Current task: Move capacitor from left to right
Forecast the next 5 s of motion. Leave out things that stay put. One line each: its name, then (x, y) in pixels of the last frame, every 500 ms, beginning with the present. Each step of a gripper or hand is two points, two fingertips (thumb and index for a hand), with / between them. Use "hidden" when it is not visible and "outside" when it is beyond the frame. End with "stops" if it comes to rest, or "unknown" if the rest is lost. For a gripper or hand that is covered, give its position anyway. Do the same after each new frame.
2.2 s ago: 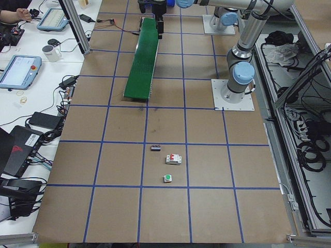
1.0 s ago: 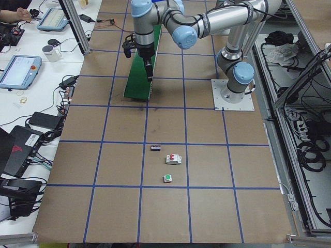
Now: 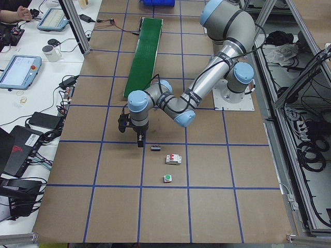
dark cylindrical capacitor: (156, 148) (156, 148) (156, 148) (156, 148) (156, 148) (156, 148) (156, 142) (153, 128) (144, 101) (139, 89) (137, 84)
black two-finger gripper: (141, 147)/(141, 140) (148, 153)/(148, 146) (151, 156)/(152, 148) (154, 158)/(154, 150) (154, 156)/(154, 149) (155, 153)/(155, 148) (155, 147)/(155, 143) (152, 133)/(152, 129) (143, 105)/(143, 101) (139, 92)/(139, 89) (137, 87)/(137, 84)
person's hand: (29, 17)/(31, 21) (29, 17)/(31, 21) (17, 14)/(19, 18) (3, 11)/(5, 14) outside outside outside outside (30, 15)/(32, 19) stops

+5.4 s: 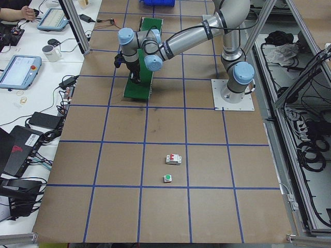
dark cylindrical capacitor: (136, 80) (138, 80) (139, 75) (140, 71) (142, 67) (142, 62) (143, 58) (144, 54) (145, 50) (146, 46) (147, 42)
black two-finger gripper: (136, 83)/(136, 80) (136, 83)/(137, 78) (137, 73)/(138, 69) (147, 55)/(147, 51) (154, 40)/(154, 37) (151, 38)/(151, 34) (147, 36)/(147, 32) stops

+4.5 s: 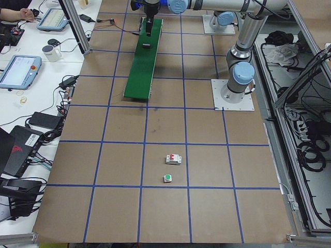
dark cylindrical capacitor: (146, 45) (147, 42) (148, 38) (149, 34) (149, 31) (150, 27) hidden hidden hidden hidden hidden

